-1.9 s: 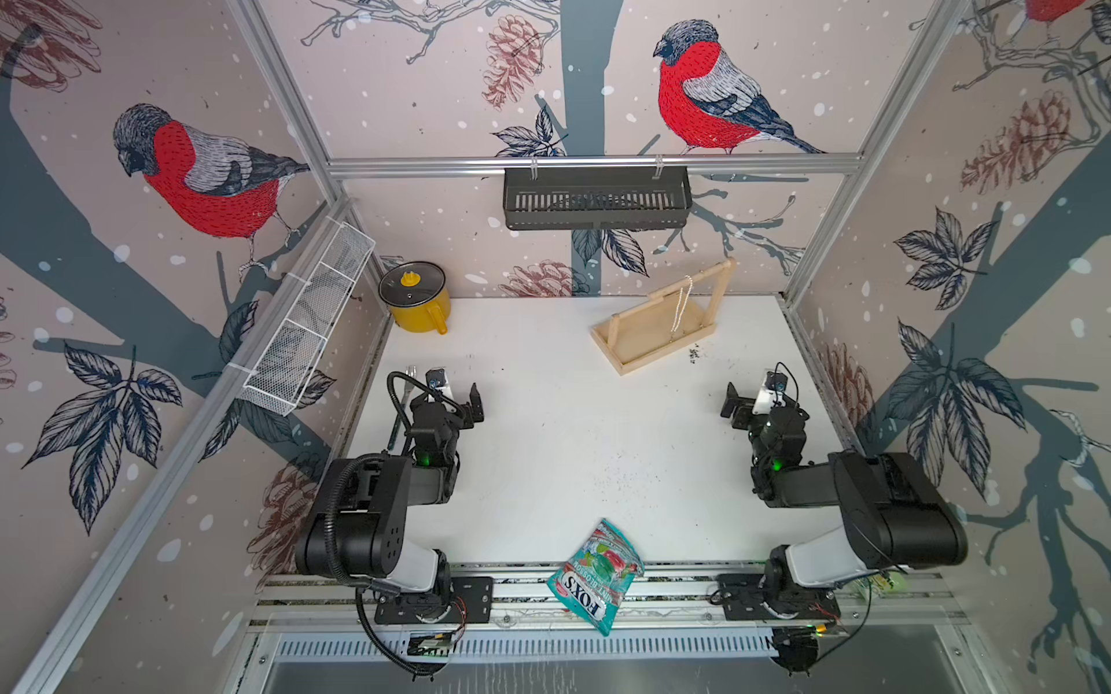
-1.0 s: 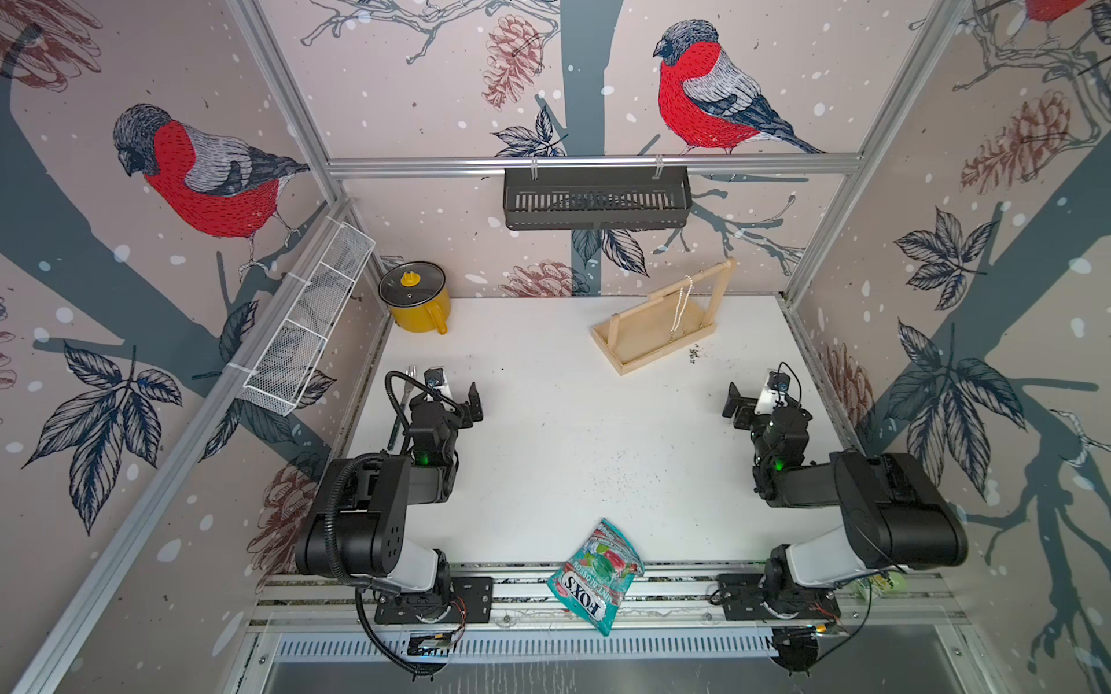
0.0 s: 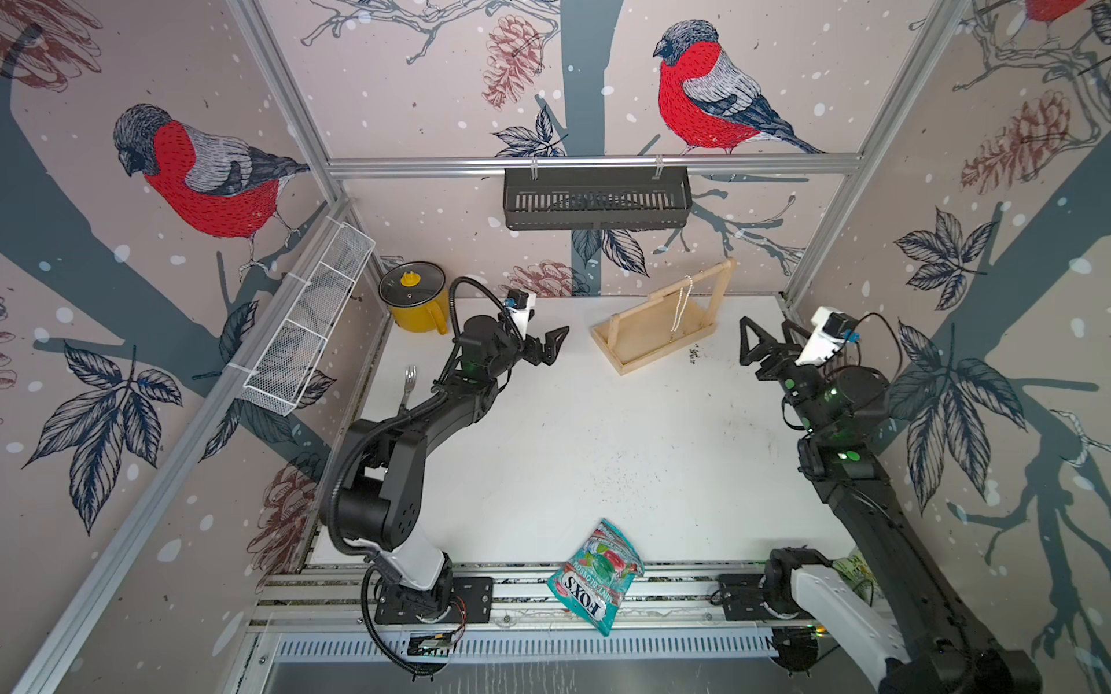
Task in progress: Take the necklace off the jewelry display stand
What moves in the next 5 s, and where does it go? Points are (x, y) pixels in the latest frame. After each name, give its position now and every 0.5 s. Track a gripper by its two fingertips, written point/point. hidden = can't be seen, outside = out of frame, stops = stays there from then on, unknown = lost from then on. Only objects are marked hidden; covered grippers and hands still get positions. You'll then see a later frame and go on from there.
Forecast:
wooden jewelry display stand: (663, 321) (663, 321) (663, 321) (663, 321) (663, 321) (663, 317) (661, 326) (656, 344) (646, 357) (640, 362) (646, 367)
white pearl necklace: (680, 305) (680, 305) (680, 305) (680, 305) (680, 305) (680, 299) (675, 307) (668, 330) (661, 345) (653, 350) (661, 356)
robot's left gripper: (534, 311)/(567, 328) (593, 320)/(614, 342) (609, 302)/(629, 319) (614, 311)/(629, 325) (613, 318)/(627, 331) (616, 322)/(623, 329) (613, 325)/(617, 330) (602, 347)/(605, 352) (590, 359)/(593, 365) (582, 362)/(585, 368) (591, 370)/(594, 375)
robot's right gripper: (743, 319)/(783, 322) (715, 352)/(757, 348) (730, 357)/(776, 356) (730, 356)/(777, 356) (732, 356)/(779, 356) (735, 356)/(782, 356) (736, 358)/(784, 359) (733, 360)/(780, 360) (726, 362)/(774, 361) (725, 363)/(773, 362) (705, 357)/(750, 349)

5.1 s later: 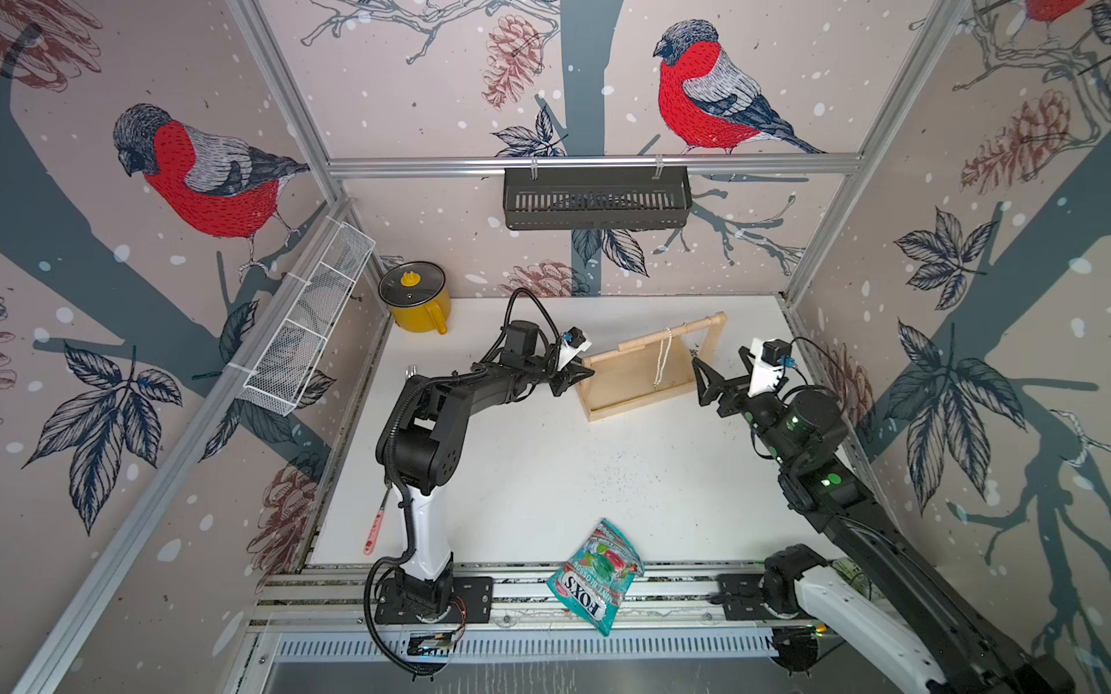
robot's left gripper: (590, 371)/(593, 377) (589, 378)/(592, 383) (570, 390)/(592, 414) (544, 359)/(575, 387) (522, 359)/(560, 370) (546, 409)/(580, 406) (540, 422)/(562, 403) (558, 411)/(570, 394) (567, 385)/(575, 372) (552, 369)/(563, 352) (508, 354)/(540, 340)
robot's right gripper: (695, 360)/(739, 350) (666, 371)/(707, 356) (666, 361)/(706, 349) (676, 350)/(706, 342) (716, 309)/(751, 309) (758, 297)/(782, 314) (711, 336)/(724, 349) (691, 361)/(700, 370) (694, 378)/(703, 387) (713, 360)/(730, 375) (736, 348)/(763, 355)

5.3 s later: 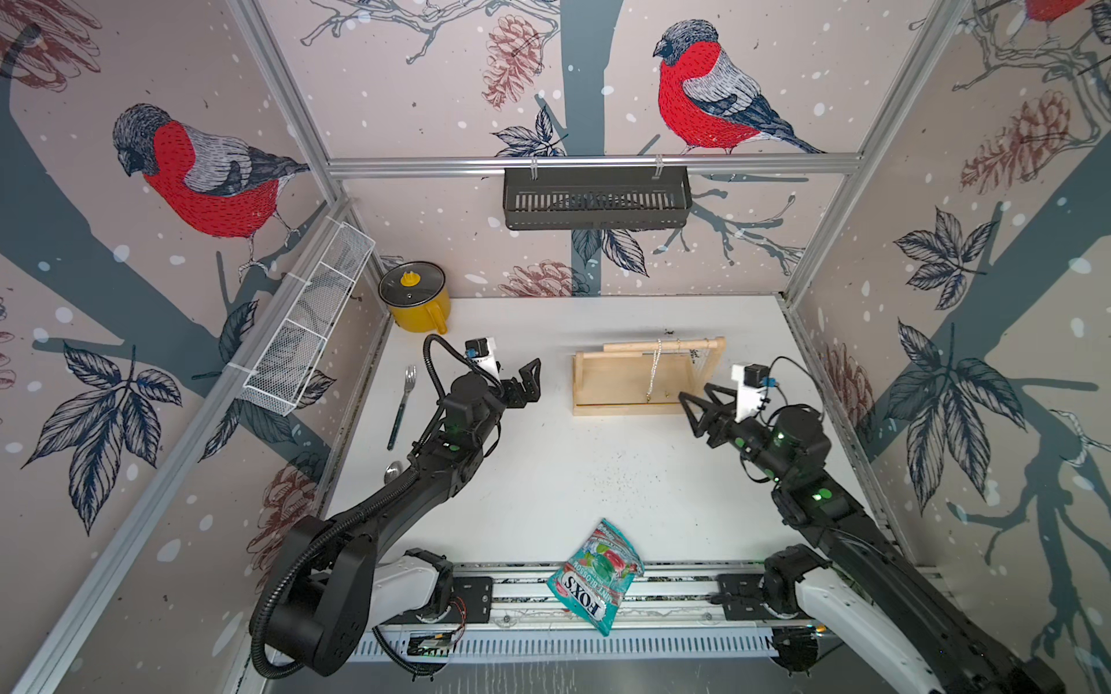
white pearl necklace: (654, 370) (654, 370) (654, 370) (653, 370) (654, 370) (655, 370) (655, 370) (652, 370) (640, 371) (626, 371) (607, 372)
robot's left gripper: (499, 363)/(537, 361) (512, 383)/(549, 395) (532, 389)/(567, 408) (539, 391)/(572, 413) (539, 393)/(572, 415) (539, 396)/(571, 418) (539, 397)/(571, 419) (540, 398)/(572, 420) (538, 405)/(570, 427) stops
robot's right gripper: (681, 394)/(705, 386) (645, 388)/(669, 378) (649, 363)/(672, 357) (650, 353)/(666, 350) (653, 358)/(666, 356) (652, 357)/(662, 355) (650, 352)/(659, 351) (655, 350)/(658, 350) (643, 350)/(645, 350) (623, 353)/(626, 352) (602, 352)/(604, 351)

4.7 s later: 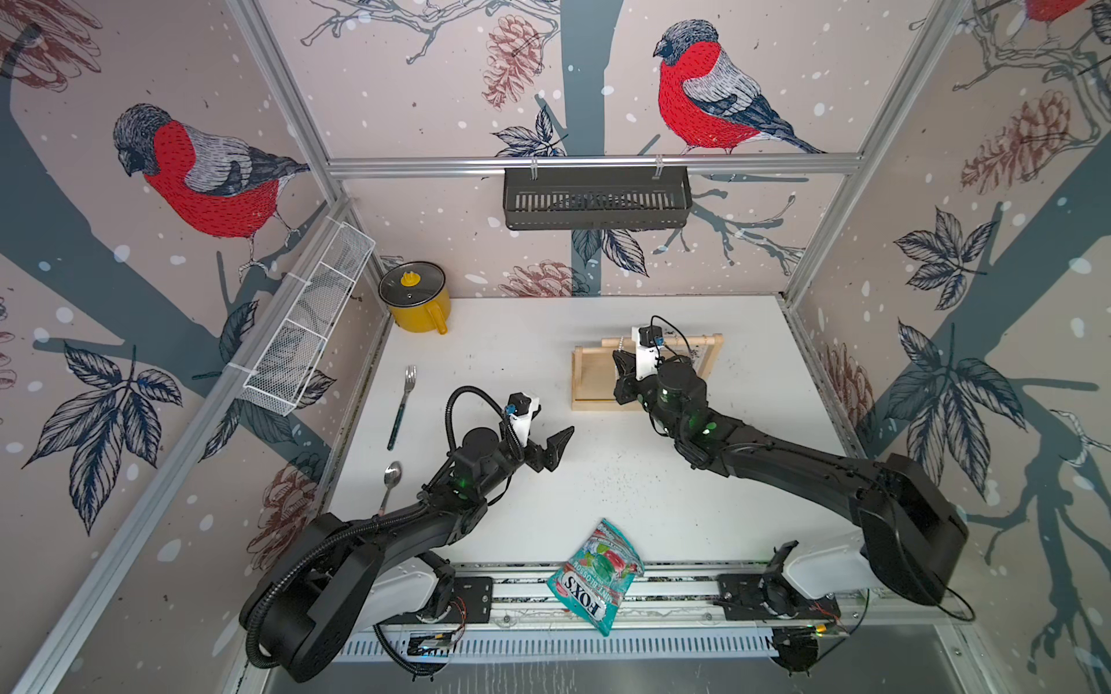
white pearl necklace: (621, 371) (597, 373) (585, 376) (575, 381) (571, 384) (569, 389) (568, 392) (565, 403) (548, 427) (535, 451) (536, 462)
robot's left gripper: (542, 408)/(573, 429) (545, 412)/(574, 430) (554, 407)/(580, 421) (562, 407)/(581, 418) (567, 405)/(581, 414) (570, 405)/(580, 411) (577, 408)/(579, 409) (572, 423)/(574, 425) (552, 460)/(554, 461) (539, 482)/(541, 482) (538, 492)/(540, 492)
robot's right gripper: (614, 353)/(617, 353) (594, 350)/(597, 349) (579, 350)/(582, 349) (570, 355)/(572, 354) (567, 358)/(569, 357) (565, 363)/(567, 361) (565, 364)/(567, 363) (565, 370)/(567, 368) (545, 385)/(547, 384) (533, 404)/(535, 402) (530, 414)/(532, 413)

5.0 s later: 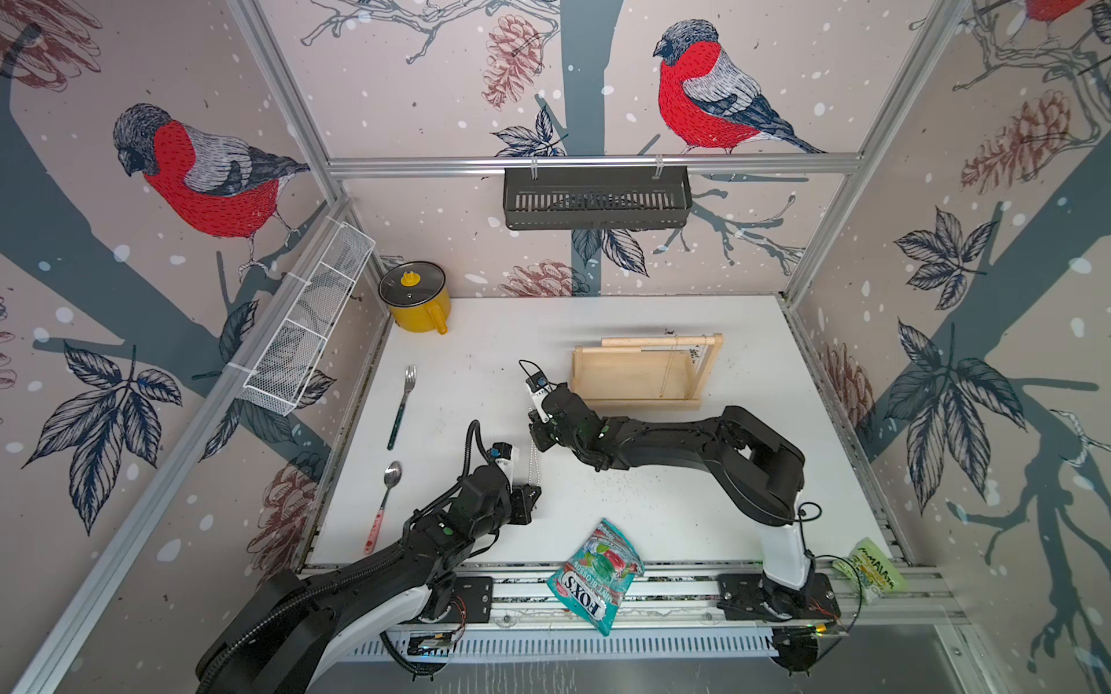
robot's left gripper: (538, 492)/(540, 492) (546, 489)/(548, 489) (548, 484)/(554, 484) (542, 482)/(558, 480) (527, 483)/(549, 479) (507, 480)/(544, 472) (489, 430)/(531, 426) (513, 402)/(556, 404) (531, 406)/(570, 409) stops
robot's right gripper: (530, 414)/(532, 413) (534, 417)/(536, 416) (538, 418)/(542, 417) (530, 416)/(540, 411) (524, 417)/(547, 406) (517, 404)/(553, 386) (562, 381)/(602, 362) (636, 362)/(674, 356) (668, 380)/(694, 375) (664, 366)/(683, 362) (664, 358)/(678, 355)

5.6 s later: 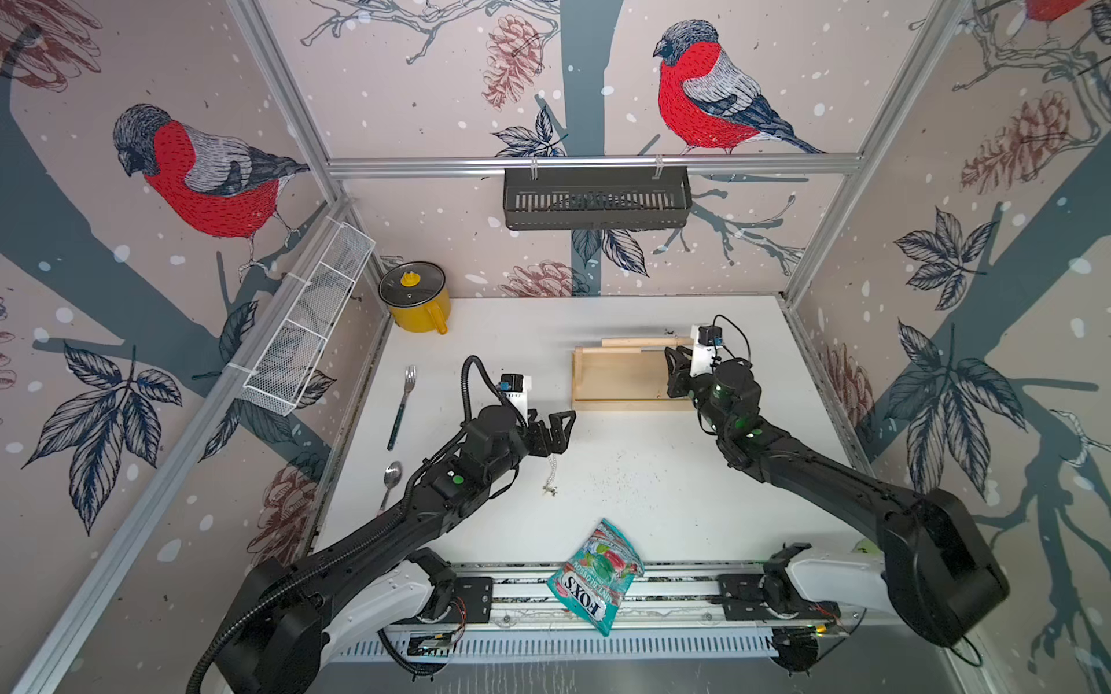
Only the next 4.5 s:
robot's left gripper: (537, 411)/(574, 414) (538, 412)/(575, 415) (540, 413)/(576, 416) (543, 422)/(579, 427) (550, 425)/(586, 432) (550, 412)/(587, 420) (526, 400)/(560, 394) (539, 404)/(570, 398) stops
robot's right gripper: (666, 349)/(677, 348) (663, 348)/(672, 347) (661, 346)/(669, 345) (662, 345)/(663, 345) (642, 349)/(643, 349) (644, 350)/(645, 350) (661, 342)/(662, 341) (657, 344)/(672, 340) (665, 341)/(673, 339) (671, 339)/(672, 339)

